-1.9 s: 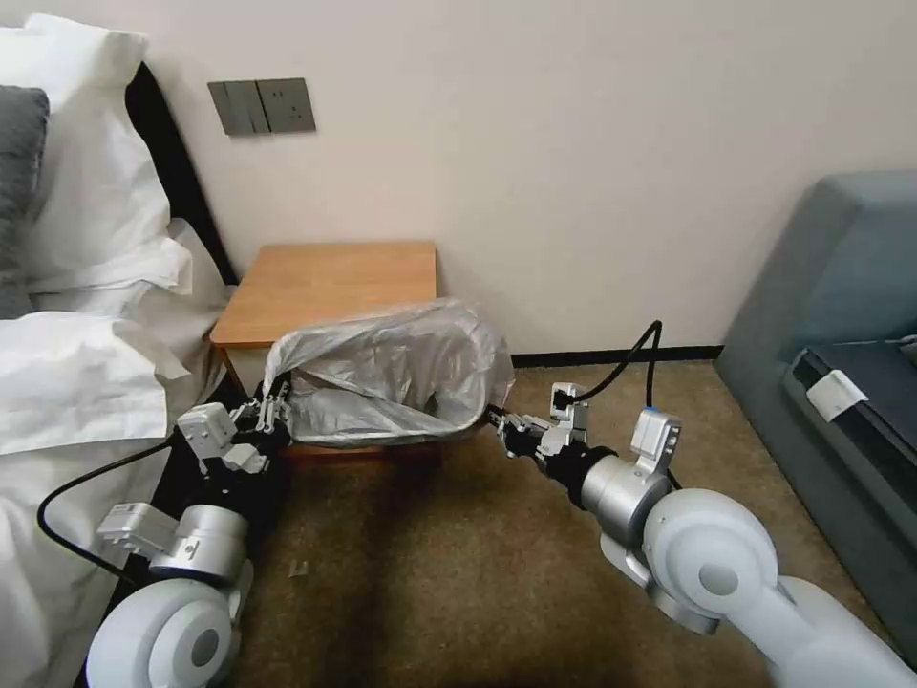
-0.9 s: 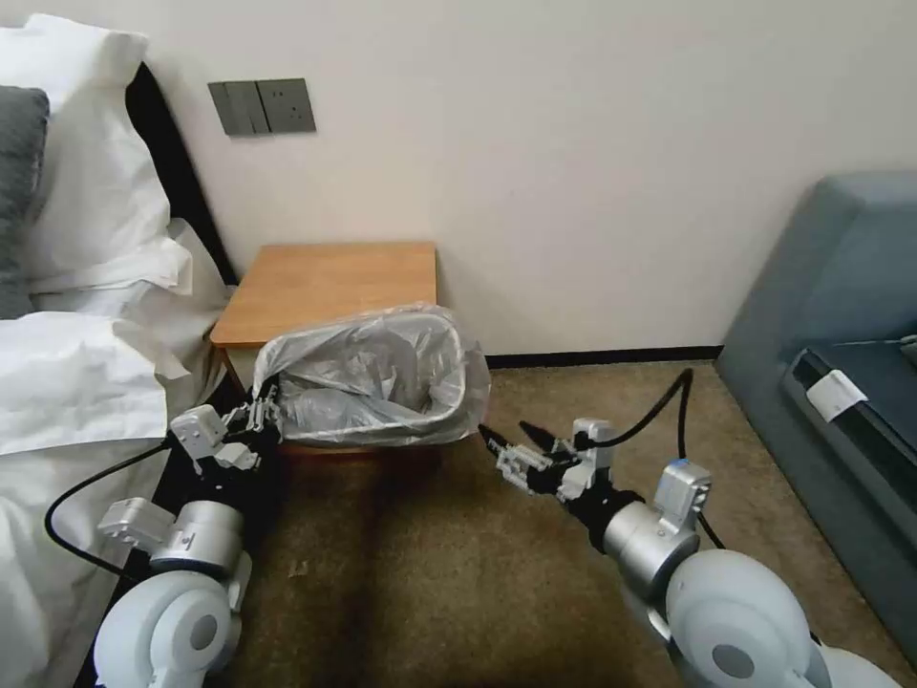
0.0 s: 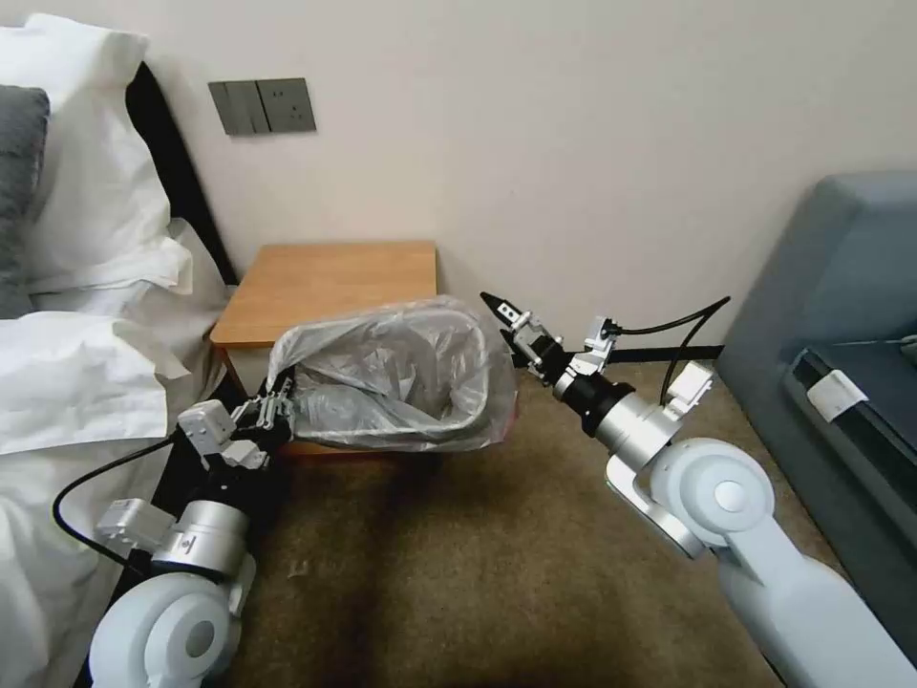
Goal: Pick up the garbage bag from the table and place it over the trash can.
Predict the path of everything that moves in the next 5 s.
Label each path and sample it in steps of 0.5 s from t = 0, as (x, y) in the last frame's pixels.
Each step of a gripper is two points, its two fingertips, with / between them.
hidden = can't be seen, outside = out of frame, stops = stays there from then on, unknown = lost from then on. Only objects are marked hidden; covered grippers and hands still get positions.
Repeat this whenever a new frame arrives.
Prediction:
clear plastic garbage bag: (396, 377) (397, 380) (399, 380) (401, 381) (403, 382) (387, 383) (376, 394) (376, 404) (378, 404) (382, 406) (388, 409)
rectangular trash can: (384, 381) (387, 383) (391, 384) (395, 385) (397, 386) (380, 386) (373, 398) (374, 407) (376, 409) (381, 410) (387, 413)
robot's left gripper: (285, 361)/(290, 359) (287, 360)/(292, 358) (290, 362)/(295, 361) (296, 360)/(301, 359) (298, 356)/(303, 354) (282, 362)/(287, 360) (278, 367)/(284, 366) (284, 371)/(291, 370) (286, 367)/(293, 366) (292, 365)/(299, 365) (304, 364)/(311, 364)
robot's right gripper: (503, 334)/(486, 297) (488, 323)/(476, 299) (482, 316)/(480, 312) (489, 314)/(489, 314) (488, 320)/(488, 319) (529, 342)/(512, 330) (493, 323)/(445, 367) (370, 367)/(355, 399) (356, 397)/(356, 397) (355, 401)/(355, 401) (363, 401)/(363, 401)

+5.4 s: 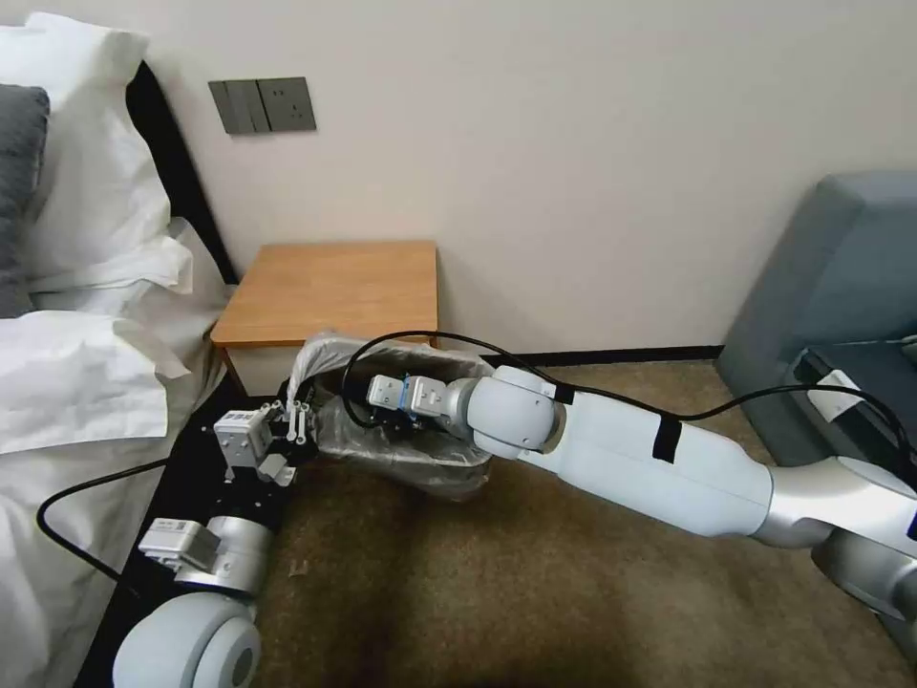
clear plastic garbage bag: (393, 411) (398, 416) (400, 417) (393, 420) (393, 433) (394, 455) (419, 501) (432, 531) (436, 541) stops
rectangular trash can: (391, 416) (397, 419) (398, 420) (391, 424) (391, 436) (391, 458) (416, 504) (429, 534) (433, 544) stops
robot's left gripper: (304, 365)/(311, 365) (311, 365)/(318, 365) (311, 367)/(318, 367) (303, 376)/(310, 376) (298, 395)/(305, 394) (301, 422)/(307, 420) (332, 470)/(338, 469) (346, 500)/(352, 499) (354, 511)/(360, 509) (347, 519)/(370, 513) (318, 519)/(376, 506)
robot's right gripper: (371, 399)/(371, 399) (378, 400)/(378, 400) (377, 398)/(377, 398) (362, 400)/(362, 400) (391, 368)/(388, 372) (514, 336)/(478, 361) (605, 365)/(533, 390) (605, 365)/(532, 390) (606, 370)/(533, 394) stops

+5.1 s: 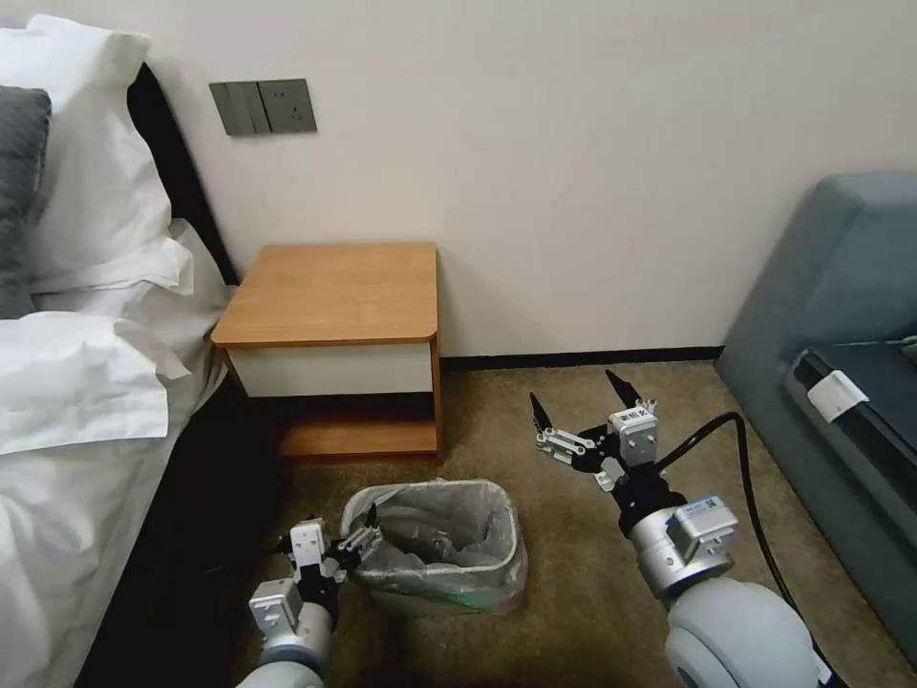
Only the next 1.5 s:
robot's left gripper: (312, 514)/(372, 501) (265, 461)/(336, 457) (252, 472)/(329, 467) (233, 506)/(312, 498)
robot's right gripper: (610, 376)/(536, 397) (617, 440)/(542, 453) (658, 471)/(576, 480) (711, 487)/(623, 487)

